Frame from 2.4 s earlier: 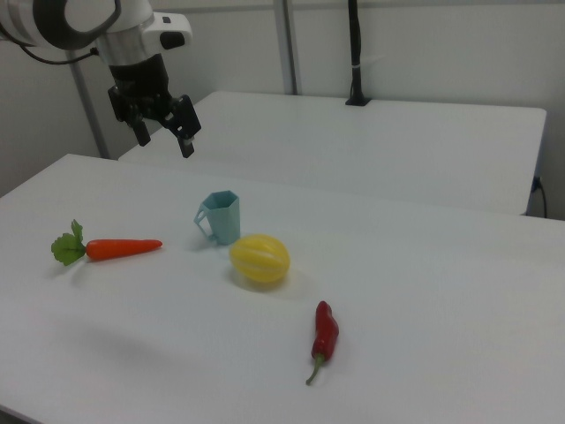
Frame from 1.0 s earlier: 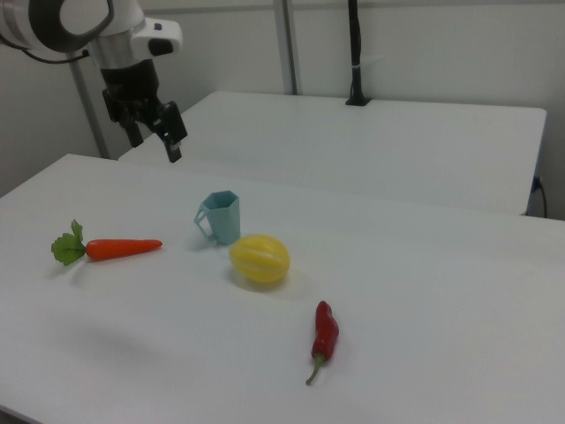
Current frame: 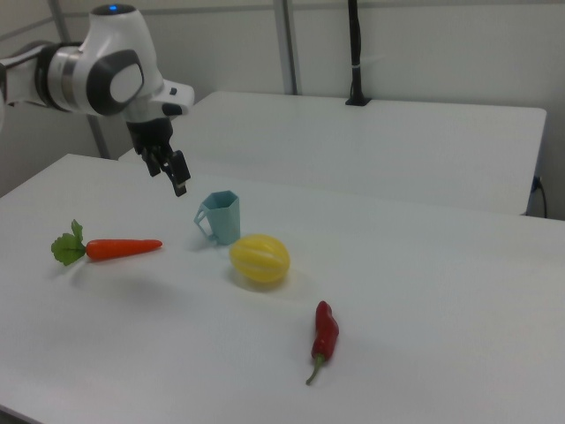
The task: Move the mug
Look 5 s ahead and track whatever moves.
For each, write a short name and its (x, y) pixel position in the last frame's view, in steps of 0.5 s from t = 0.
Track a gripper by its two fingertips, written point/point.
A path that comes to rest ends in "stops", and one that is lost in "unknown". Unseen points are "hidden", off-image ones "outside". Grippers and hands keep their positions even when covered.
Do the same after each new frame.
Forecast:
light blue hexagonal mug: (219, 218) (219, 218) (219, 218) (219, 218) (219, 218) (219, 217) (220, 216) (220, 216) (219, 210) (216, 198) (214, 186)
gripper: (181, 193)/(157, 175) (195, 208)/(173, 189) (206, 220)/(184, 202) (209, 231)/(186, 214) (213, 235)/(194, 221) (212, 233)/(199, 224) (212, 233)/(200, 224) (211, 233)/(199, 225) (208, 232)/(202, 228) (208, 231)/(202, 227) (205, 212)/(199, 208)

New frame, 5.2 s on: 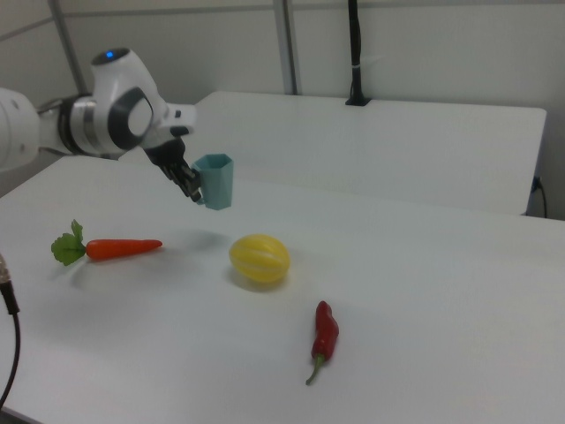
light blue hexagonal mug: (213, 181) (177, 184) (150, 194) (156, 233) (163, 271) (168, 302) (168, 307) stops
gripper: (197, 199)/(191, 195) (163, 190)/(155, 187) (132, 209)/(120, 208) (129, 276)/(116, 275) (153, 311)/(140, 310) (161, 322)/(149, 321) (166, 324)/(150, 323) (177, 323)/(136, 318) (163, 252)/(121, 242) (141, 192)/(103, 178) (152, 179)/(116, 165)

